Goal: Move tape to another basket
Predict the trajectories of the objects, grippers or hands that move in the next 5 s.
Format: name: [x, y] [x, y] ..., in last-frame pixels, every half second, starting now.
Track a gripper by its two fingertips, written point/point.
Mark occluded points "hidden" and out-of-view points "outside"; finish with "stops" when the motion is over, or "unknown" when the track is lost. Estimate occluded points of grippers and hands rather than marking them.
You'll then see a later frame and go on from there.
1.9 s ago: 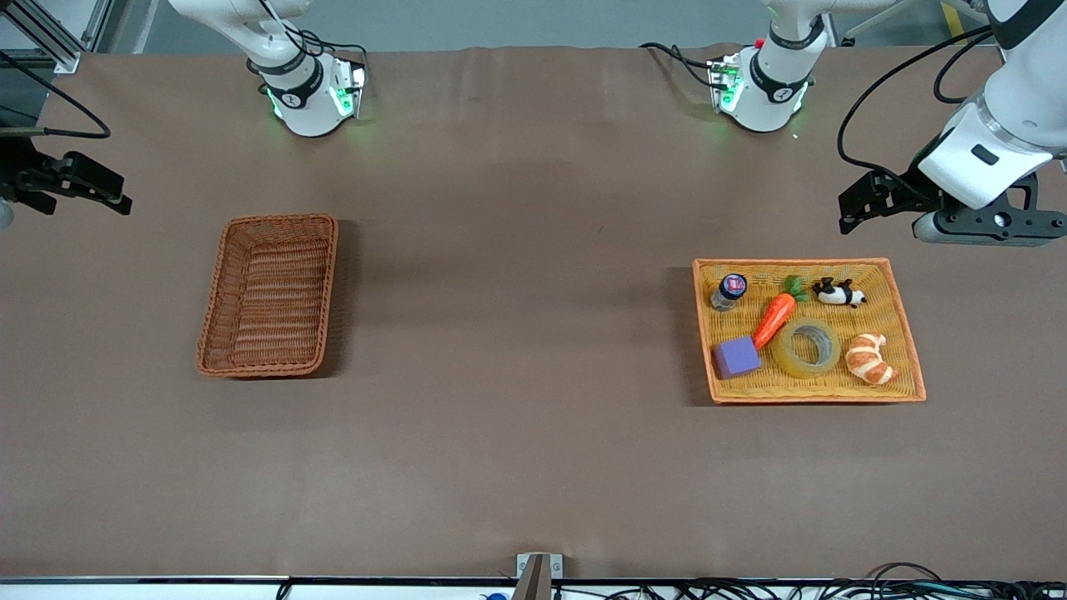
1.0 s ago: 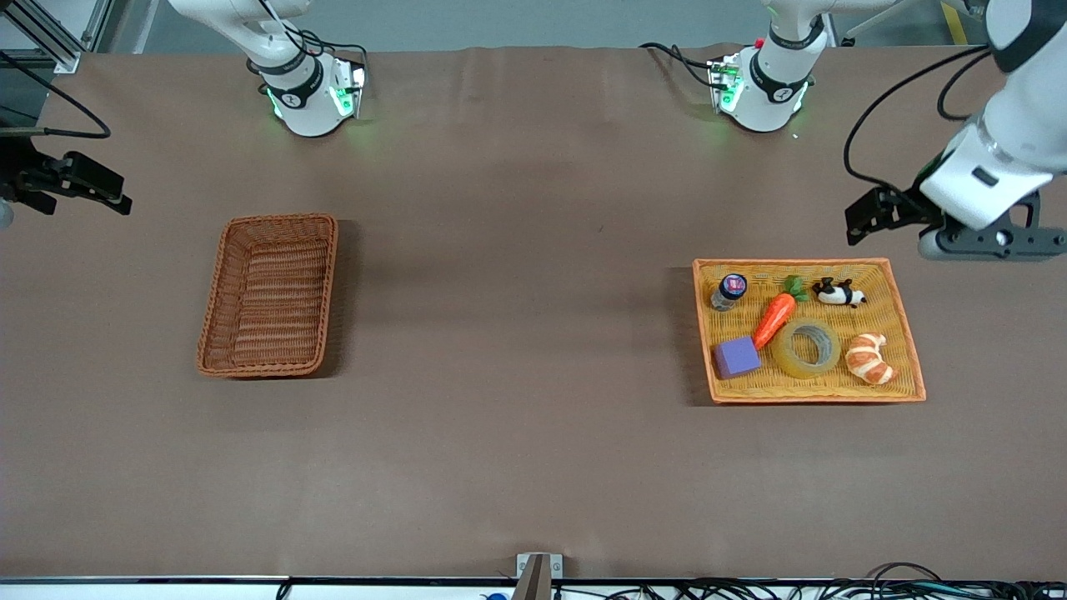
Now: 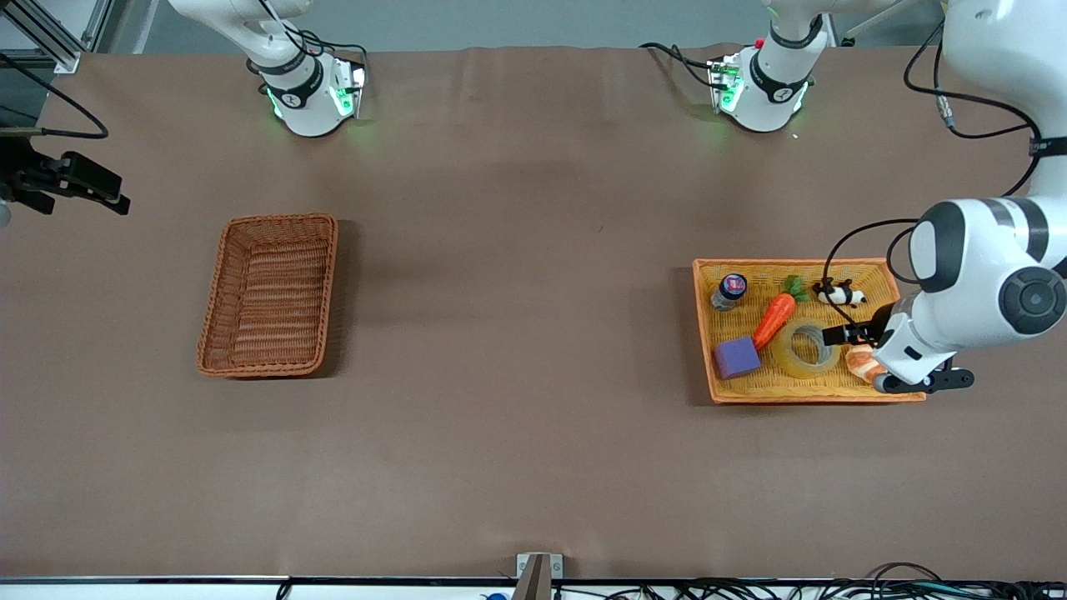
yellow tape roll: [805, 348] [805, 348] [805, 348] [805, 348] [780, 341] [668, 311] [539, 281] [481, 278] [472, 292] [462, 306] [458, 312]
robot's left gripper: [829, 339]/[879, 334] [820, 343]/[864, 337] [811, 339]/[850, 333] [823, 342]/[834, 340] [832, 348]/[843, 347] [687, 314]/[698, 315] [546, 274]/[557, 275] [491, 281]/[501, 283] [476, 300]/[486, 302] [463, 302]/[490, 305] [540, 276]/[586, 276]
robot's right gripper: [55, 208]/[125, 208] [54, 208]/[124, 208] [54, 208]/[123, 208] [53, 208]/[123, 208] [52, 209]/[122, 207] [52, 209]/[122, 207] [56, 214]/[126, 212] [58, 217]/[127, 215] [68, 242]/[136, 241] [86, 271]/[152, 269] [207, 292]/[266, 294]

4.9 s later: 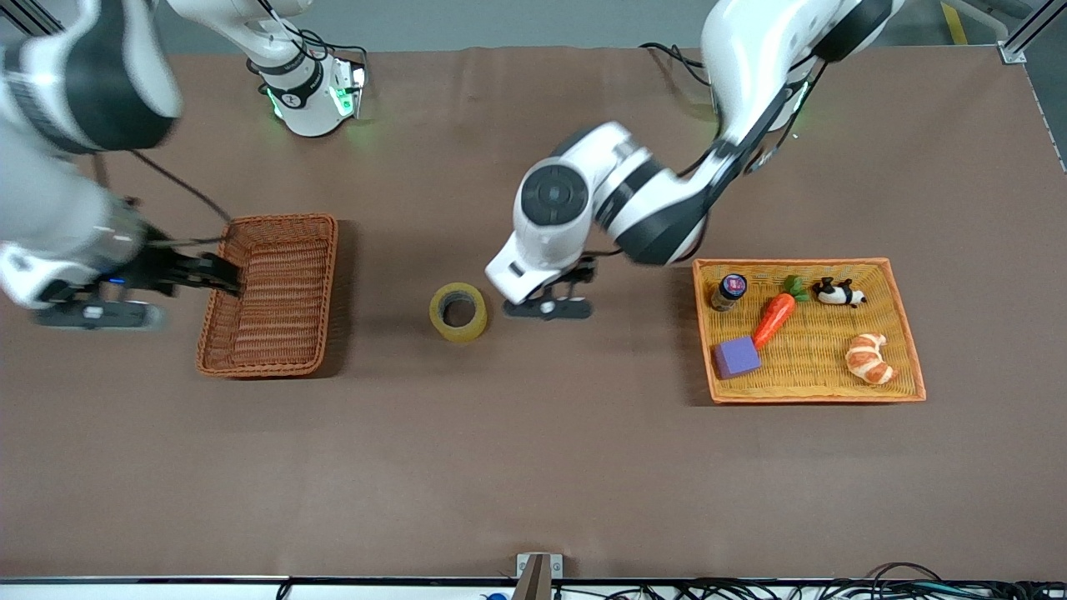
yellow tape roll: [458, 312] [458, 312] [458, 312] [458, 312] [458, 312] [454, 316] [429, 334] [327, 327] [276, 306] [265, 292] [278, 285]
robot's left gripper: [522, 279]/[565, 281] [662, 280]/[719, 281] [804, 263]/[866, 266] [853, 237]/[915, 240] [863, 235]/[926, 239] [869, 239]/[937, 241] [862, 242]/[930, 244] stops
robot's right gripper: [174, 290]/[235, 290] [360, 288]/[410, 293] [398, 305]/[444, 307] [412, 316]/[455, 316] [411, 321]/[453, 320] [423, 325]/[444, 324] [404, 334]/[414, 335] [296, 330]/[308, 330] [221, 305]/[233, 305] [238, 298]/[249, 297] [253, 291]/[263, 290]

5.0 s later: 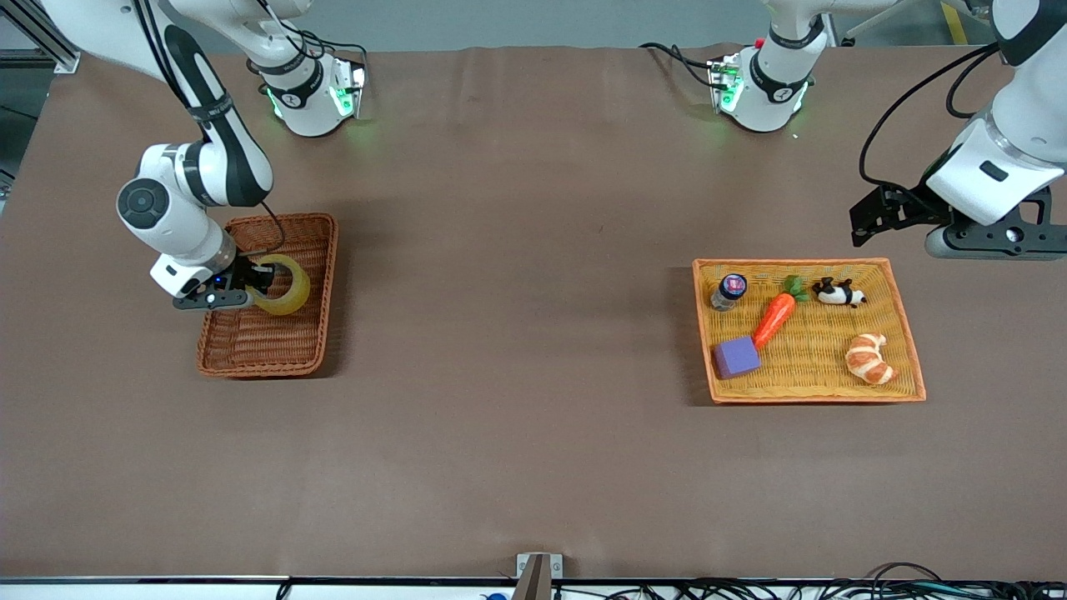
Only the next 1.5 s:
robot's right gripper: [253, 291]/[263, 290] [246, 296]/[266, 294] [168, 292]/[220, 289] [91, 242]/[156, 241]

